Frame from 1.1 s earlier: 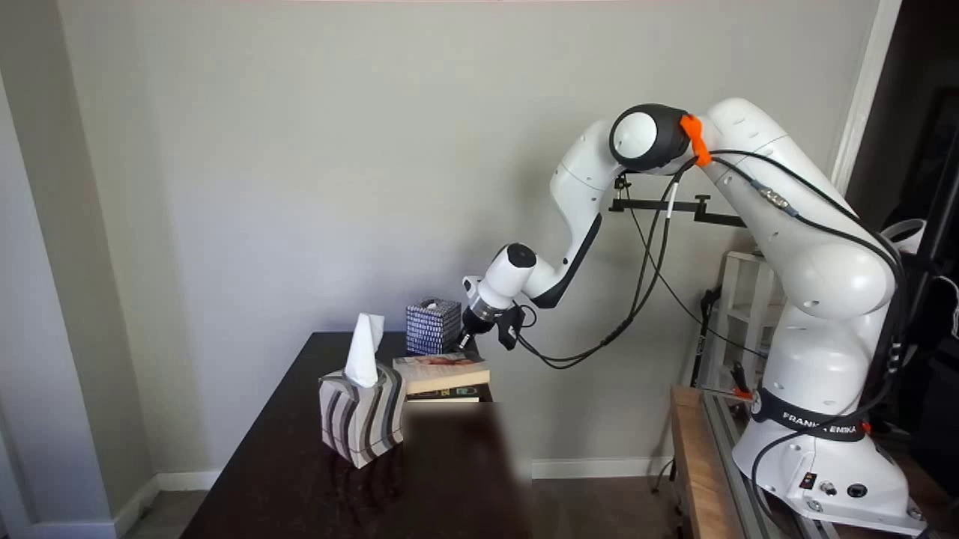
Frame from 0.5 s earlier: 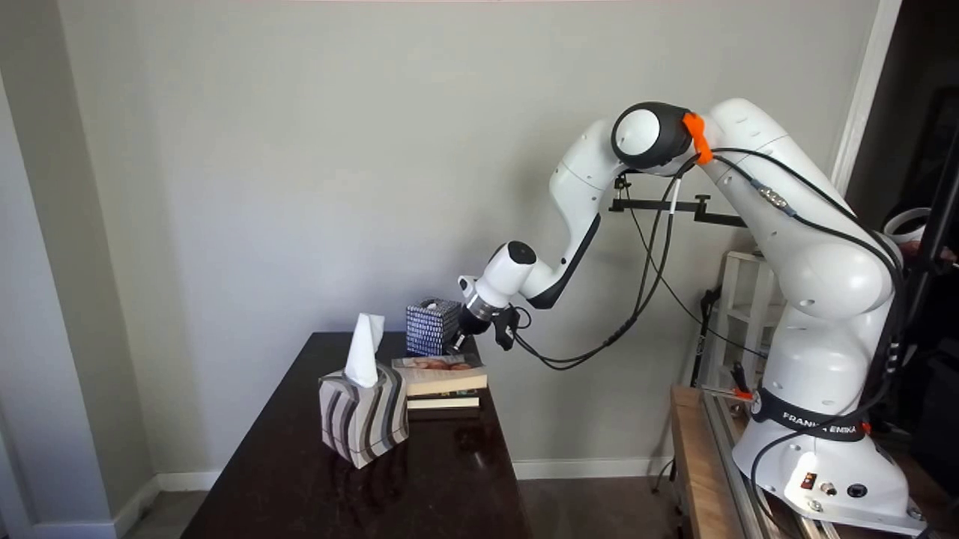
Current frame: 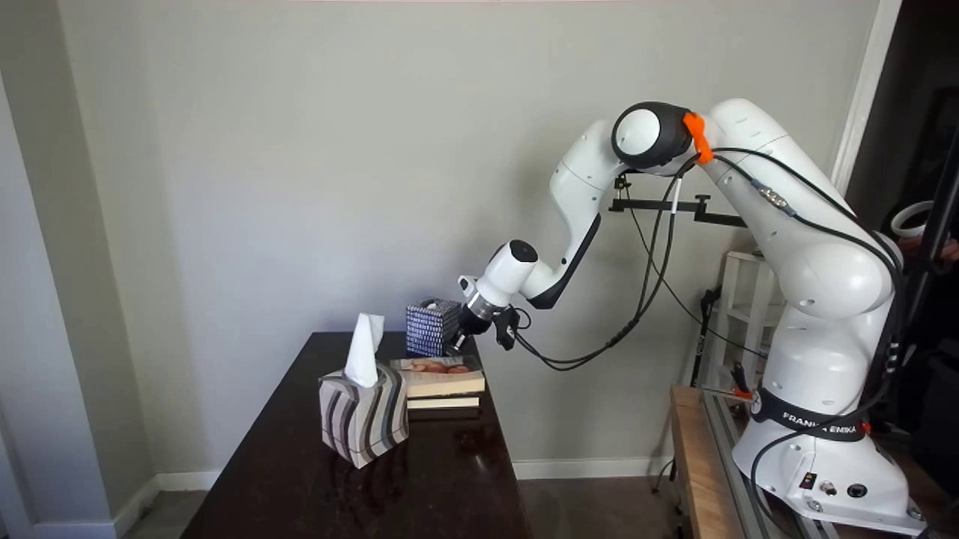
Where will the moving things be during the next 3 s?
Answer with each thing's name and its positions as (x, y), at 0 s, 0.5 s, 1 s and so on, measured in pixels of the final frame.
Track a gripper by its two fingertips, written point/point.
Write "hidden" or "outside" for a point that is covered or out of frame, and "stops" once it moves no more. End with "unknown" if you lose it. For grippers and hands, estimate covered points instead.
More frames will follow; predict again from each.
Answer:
gripper: (446, 358)/(446, 358) (445, 360)/(445, 361) (449, 351)/(447, 357) (455, 338)/(452, 357) (488, 353)/(488, 378) (500, 354)/(500, 379) (506, 338)/(503, 361)

